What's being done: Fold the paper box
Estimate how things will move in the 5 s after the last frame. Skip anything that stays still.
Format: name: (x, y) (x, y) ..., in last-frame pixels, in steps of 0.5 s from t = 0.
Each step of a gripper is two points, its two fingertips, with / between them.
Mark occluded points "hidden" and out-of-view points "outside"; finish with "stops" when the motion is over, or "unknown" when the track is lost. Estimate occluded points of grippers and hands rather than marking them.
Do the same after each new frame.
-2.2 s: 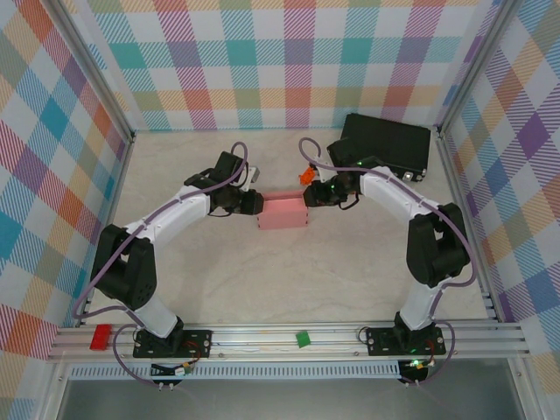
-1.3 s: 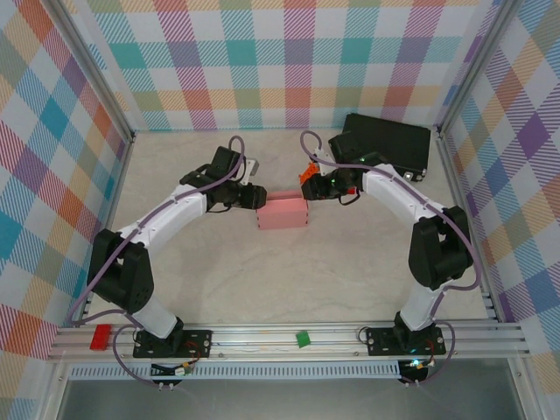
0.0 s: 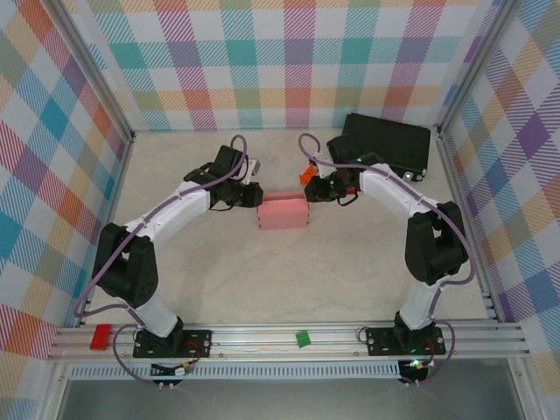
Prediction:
robot's left gripper: (255, 198)/(259, 198) (255, 198)/(258, 199) (255, 200)/(258, 200) (254, 206)/(257, 206) (253, 209)/(256, 210) (253, 209)/(256, 210) (253, 209)/(256, 210) (252, 210)/(257, 211) (254, 205)/(261, 206) (249, 198)/(261, 197) (249, 204)/(260, 202)
robot's right gripper: (306, 198)/(309, 198) (307, 199)/(309, 199) (307, 201)/(309, 201) (307, 205)/(309, 205) (308, 210)/(312, 210) (306, 203)/(312, 202) (299, 193)/(307, 193) (301, 200)/(310, 200) stops

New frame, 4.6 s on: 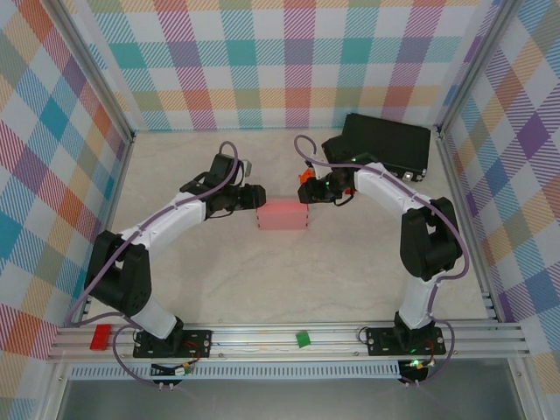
robot's left gripper: (248, 198)/(261, 197) (249, 204)/(260, 202) (250, 209)/(260, 208) (252, 210)/(260, 209) (251, 220)/(258, 220) (248, 233)/(254, 233) (218, 217)/(233, 216) (176, 210)/(199, 205) (161, 213)/(192, 207) (174, 205)/(203, 202) (180, 205)/(208, 203)
robot's right gripper: (301, 201)/(309, 200) (300, 203)/(309, 202) (300, 206)/(308, 206) (300, 208)/(308, 207) (299, 219)/(307, 217) (305, 237)/(314, 235) (329, 218)/(341, 217) (370, 205)/(384, 207) (379, 210)/(397, 213) (372, 199)/(392, 200) (371, 203)/(391, 202)

